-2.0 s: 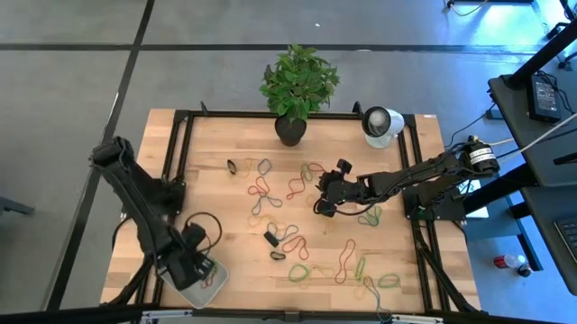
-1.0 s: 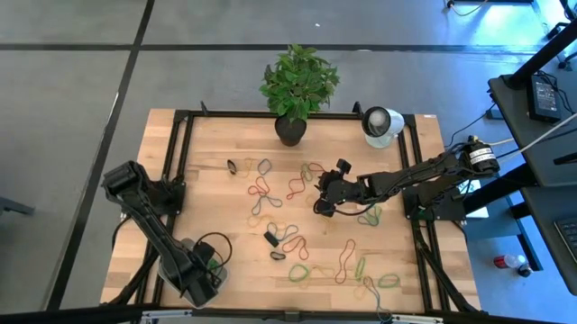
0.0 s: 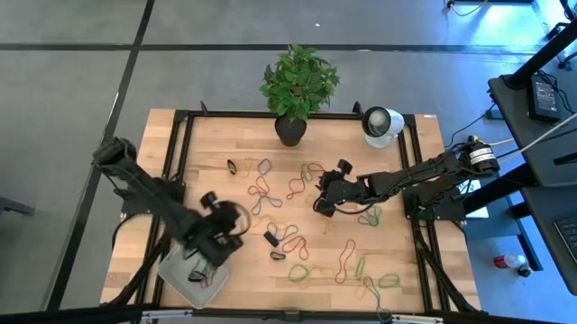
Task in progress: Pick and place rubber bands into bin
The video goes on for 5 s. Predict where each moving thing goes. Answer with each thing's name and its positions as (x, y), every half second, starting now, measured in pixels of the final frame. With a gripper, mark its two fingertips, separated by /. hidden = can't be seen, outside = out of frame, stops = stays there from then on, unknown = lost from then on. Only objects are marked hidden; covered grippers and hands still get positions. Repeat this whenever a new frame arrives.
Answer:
red rubber band: (316, 168) (316, 168) (316, 168) (316, 168) (316, 168) hidden (298, 201) (292, 202) (286, 203) (283, 204) (288, 206)
robot's left gripper: (241, 214)/(241, 214) (280, 205)/(280, 205) (283, 205)/(283, 205) (283, 207)/(283, 207) (281, 214)/(281, 214) (283, 208)/(283, 209) (291, 198)/(291, 210) (292, 198)/(292, 210) (292, 196)/(292, 208) (292, 203)/(292, 212) (291, 211)/(291, 211)
robot's right gripper: (316, 186)/(320, 179) (331, 190)/(335, 183) (342, 179)/(345, 175) (337, 175)/(341, 172) (337, 178)/(337, 177) (316, 183)/(316, 182) (307, 192)/(307, 192) (293, 199)/(293, 199) (287, 204)/(287, 203) (283, 205)/(283, 205) (282, 205)/(282, 204)

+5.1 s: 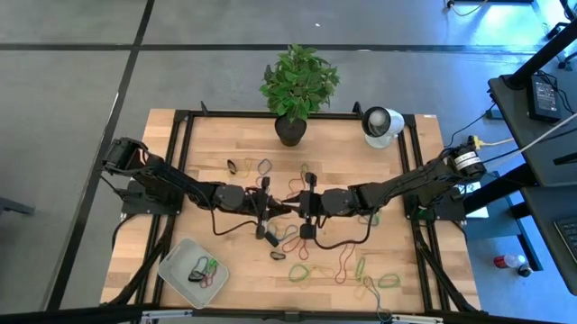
red rubber band: (288, 206) (275, 212) (246, 233) hidden hidden hidden hidden (196, 265) stops
robot's left gripper: (291, 211)/(291, 211) (273, 212)/(273, 212) (238, 244)/(238, 244) (206, 275)/(206, 275) (190, 270)/(190, 270) (188, 265)/(192, 268) (206, 247)/(211, 251) (233, 194)/(237, 199) (233, 169)/(237, 174) (235, 166)/(240, 173) (251, 174)/(255, 182)
robot's right gripper: (282, 206)/(283, 203) (295, 209)/(296, 201) (307, 198)/(310, 190) (314, 196)/(316, 190) (339, 197)/(339, 196) (343, 194)/(343, 193) (343, 197)/(343, 196) (343, 199)/(343, 199) (343, 204)/(343, 204) stops

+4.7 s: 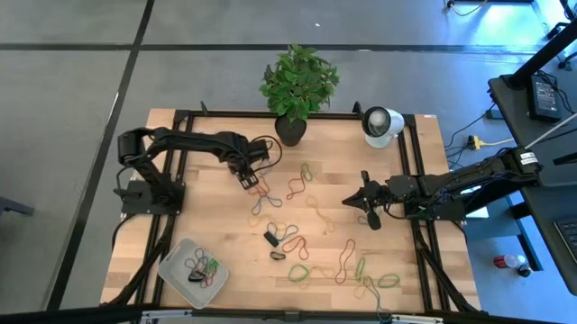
blue-gray rubber band: (266, 203) (266, 203) (266, 203) (266, 203) (266, 203) hidden hidden hidden hidden (204, 267) hidden
robot's left gripper: (242, 166)/(246, 174) (257, 180)/(260, 188) (261, 191)/(264, 200) (263, 194)/(265, 200) (274, 196)/(274, 196) (259, 196)/(261, 200) (263, 202)/(263, 202) (259, 214)/(259, 214) (226, 249)/(226, 249) (194, 269)/(194, 269) (187, 282)/(187, 282)

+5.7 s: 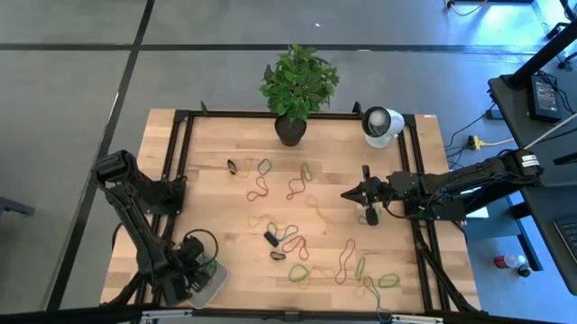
yellow rubber band: (316, 274) (316, 274) (316, 274) (316, 274) (316, 274) (316, 274) (316, 274) (316, 274) (321, 260) (306, 231) (292, 213)
robot's left gripper: (193, 265)/(196, 267) (201, 259)/(206, 263) (234, 226)/(236, 229) (272, 219)/(272, 219) (280, 216)/(280, 216) (277, 211)/(277, 211) (273, 215)/(273, 215) (273, 216)/(273, 216) (271, 219)/(271, 219) (277, 213)/(278, 220) (283, 206)/(284, 221)
robot's right gripper: (341, 196)/(341, 196) (341, 196)/(341, 196) (341, 196)/(341, 196) (343, 207)/(343, 207) (336, 219)/(336, 219) (326, 233)/(326, 233) (317, 263)/(317, 259) (318, 269)/(318, 265) (327, 251)/(327, 251) (319, 213)/(319, 213) (285, 204)/(285, 204)

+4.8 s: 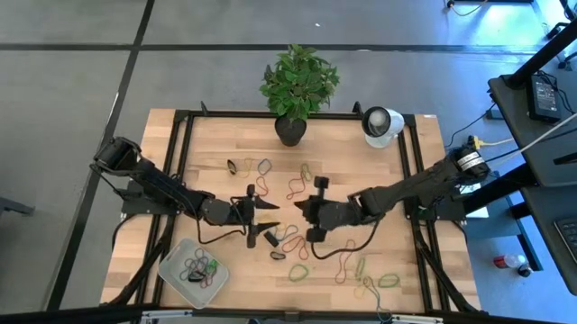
yellow rubber band: (295, 212) (288, 213) (281, 213) (283, 218) (280, 223) (256, 236) (228, 250) (206, 262) hidden hidden (196, 268)
robot's left gripper: (280, 209)/(280, 224) (284, 199)/(286, 214) (284, 200)/(286, 209) (284, 211)/(284, 212) (278, 216)/(278, 216) (266, 216)/(266, 216) (223, 247)/(223, 247) (188, 264)/(188, 264) (186, 271)/(189, 272) (200, 254)/(203, 258) (229, 232)/(230, 233)
robot's right gripper: (294, 205)/(294, 205) (283, 205)/(283, 205) (281, 207)/(281, 207) (284, 211)/(285, 205) (309, 209)/(310, 203) (344, 206)/(345, 202) (352, 204)/(353, 201) stops

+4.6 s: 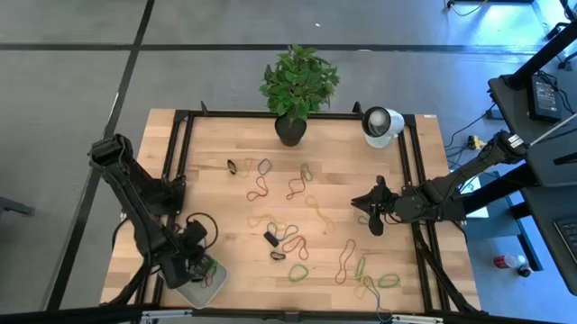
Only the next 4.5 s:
black rubber band: (278, 256) (278, 256) (278, 256) hidden hidden hidden hidden hidden hidden (194, 283)
robot's left gripper: (203, 248)/(205, 251) (239, 232)/(239, 232) (268, 248)/(268, 249) (285, 245)/(283, 251) (281, 252)/(280, 258) (276, 259)/(275, 259) (237, 259)/(237, 259) (198, 275)/(198, 275) (192, 269)/(197, 274) (223, 232)/(228, 240)

